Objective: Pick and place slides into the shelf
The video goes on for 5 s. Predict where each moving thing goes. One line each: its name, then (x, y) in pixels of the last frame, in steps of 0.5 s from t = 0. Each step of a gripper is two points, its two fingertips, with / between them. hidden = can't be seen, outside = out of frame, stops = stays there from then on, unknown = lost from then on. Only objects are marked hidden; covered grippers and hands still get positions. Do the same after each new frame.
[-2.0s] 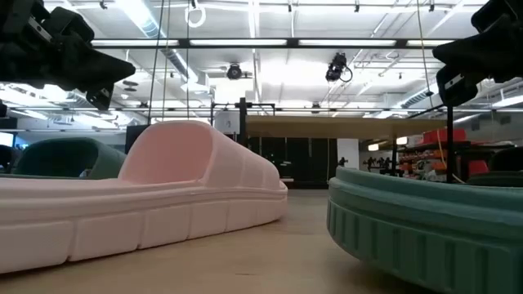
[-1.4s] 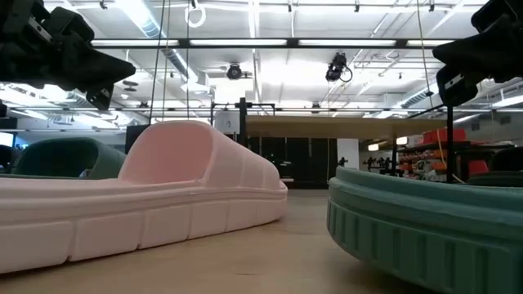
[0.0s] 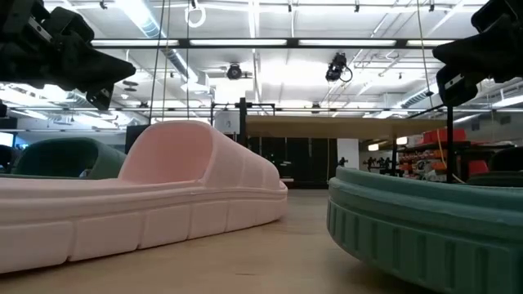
robot's left gripper: (133, 73)/(131, 70) (133, 75)/(131, 72) (134, 72)/(132, 69) (136, 63)/(135, 61) (135, 76)/(134, 74) (157, 56)/(158, 57) (176, 119)/(170, 131) (193, 155)/(186, 167) (202, 161)/(199, 169) (198, 148)/(198, 149) (211, 70)/(211, 71)
robot's right gripper: (437, 51)/(436, 51) (437, 51)/(436, 51) (436, 22)/(435, 22) outside (420, 6)/(413, 12) (398, 34)/(394, 42) (382, 63)/(381, 70) (377, 65)/(378, 72) stops

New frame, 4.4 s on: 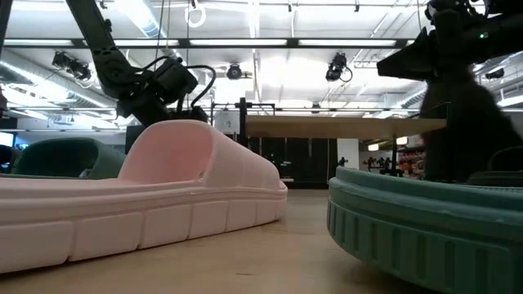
pink slide sandal: hidden (201, 104) (229, 120) (256, 137) (280, 153) (284, 166) (284, 178) (284, 178) (284, 178) (281, 178) (277, 177)
robot's left gripper: (196, 162)/(196, 163) (211, 86)/(211, 87) (222, 24)/(222, 23) (244, 124)/(244, 125) (268, 159)/(270, 160) (274, 158)/(279, 162) (284, 145)/(294, 151) (257, 85)/(257, 86) (230, 25)/(230, 25) (221, 9)/(221, 9) (221, 8)/(222, 8)
robot's right gripper: (376, 65)/(377, 71) (376, 63)/(377, 73) (376, 63)/(378, 75) (376, 65)/(378, 77) (376, 65)/(378, 77) (376, 65)/(378, 77) (380, 55)/(377, 74) (373, 72)/(372, 74) (328, 105)/(328, 105) (301, 173)/(301, 173) (302, 191)/(302, 191)

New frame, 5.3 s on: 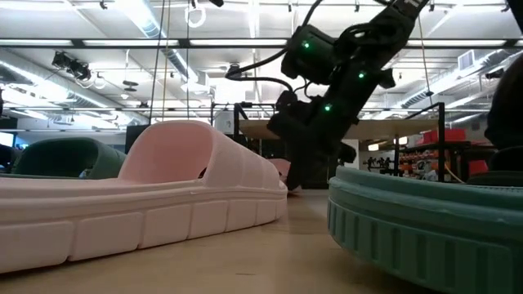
pink slide sandal: (139, 199) (139, 199) (139, 199) (139, 199) (139, 199) (139, 199) (139, 199) (139, 199) (139, 199) (138, 194) (136, 166)
robot's left gripper: (222, 7)/(222, 7) (221, 11)/(222, 11) (222, 11)/(222, 12) (222, 11)/(222, 12) (204, 28)/(204, 27) (174, 61)/(153, 56) (191, 92)/(153, 97) (188, 48)/(139, 42) (195, 88)/(147, 93) (227, 112)/(205, 130) (239, 151)/(226, 172)
robot's right gripper: (285, 188)/(285, 188) (275, 180)/(275, 180) (268, 176)/(268, 176) (260, 170)/(263, 171) (261, 91)/(262, 97) (328, 32)/(325, 44) (333, 25)/(331, 37) (329, 31)/(330, 44) (346, 2)/(344, 19) outside/(357, 2) outside/(357, 4)

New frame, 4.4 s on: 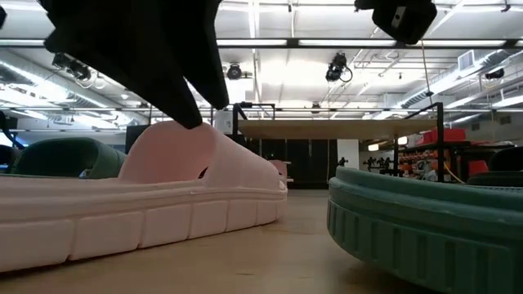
pink slide sandal: (139, 199) (137, 171) (158, 148) (274, 142) (337, 152) (323, 174) (319, 176) (319, 176) (319, 176) (315, 176) (312, 177)
robot's left gripper: (222, 108)/(196, 126) (236, 151)/(220, 175) (247, 153)/(246, 155) (312, 120)/(313, 121) (321, 150)/(322, 151) (315, 160)/(319, 167) (324, 153)/(329, 168) (287, 128)/(289, 144) (187, 50)/(194, 55) outside outside
robot's right gripper: outside/(357, 2) outside/(357, 4) outside/(357, 4) outside outside (418, 18)/(418, 19) (378, 155)/(378, 155) (368, 179)/(368, 179) (354, 174)/(354, 174) (335, 185)/(335, 185) (309, 175)/(309, 175)

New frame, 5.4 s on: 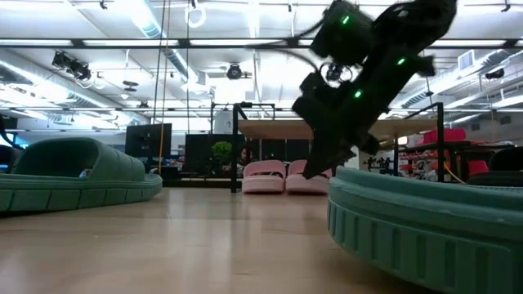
green slide sandal: (72, 178) (72, 178) (72, 178) (74, 177) (74, 177) (74, 177) (77, 177) (92, 175) (135, 153) (215, 130) (320, 137)
robot's left gripper: outside (81, 32)/(70, 27) (51, 140)/(20, 148) (60, 139)/(42, 146) (60, 138)/(44, 145) (76, 131)/(64, 138) (82, 148)/(71, 156) (118, 143)/(116, 148) (137, 153)/(137, 154) (237, 52)/(237, 52) (329, 87)/(329, 87)
robot's right gripper: (304, 175)/(304, 175) (356, 46)/(356, 48) (383, 26)/(378, 42) (344, 52)/(344, 67) (343, 52)/(344, 68) (344, 53)/(343, 68) (344, 53)/(343, 68) (344, 53)/(343, 68) (344, 53)/(343, 68) outside outside

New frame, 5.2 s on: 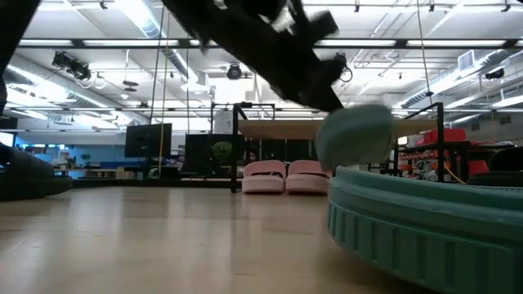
green slide sandal: (355, 139) (371, 159) (368, 164) (366, 170) (367, 177) (369, 177) (369, 177) (365, 177) (362, 177) stops
robot's left gripper: (346, 117)/(346, 117) (374, 121)/(374, 121) (354, 135)/(354, 135) (354, 140)/(358, 142) (365, 137)/(377, 140) (394, 134)/(395, 134) (412, 176)/(412, 176) (401, 186)/(401, 186) (384, 190)/(384, 190) (370, 180)/(370, 180) (383, 182)/(384, 182)

